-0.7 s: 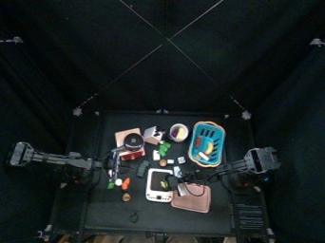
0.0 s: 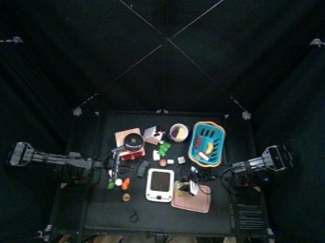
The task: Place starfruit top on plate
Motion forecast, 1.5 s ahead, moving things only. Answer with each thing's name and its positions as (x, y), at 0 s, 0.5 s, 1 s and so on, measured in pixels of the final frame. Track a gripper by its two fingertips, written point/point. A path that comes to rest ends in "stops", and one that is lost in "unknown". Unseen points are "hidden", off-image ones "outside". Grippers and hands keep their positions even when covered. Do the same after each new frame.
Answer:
robot's right gripper: (180, 192)/(180, 184) (187, 196)/(188, 188) (187, 196)/(189, 185) (184, 194)/(185, 183)

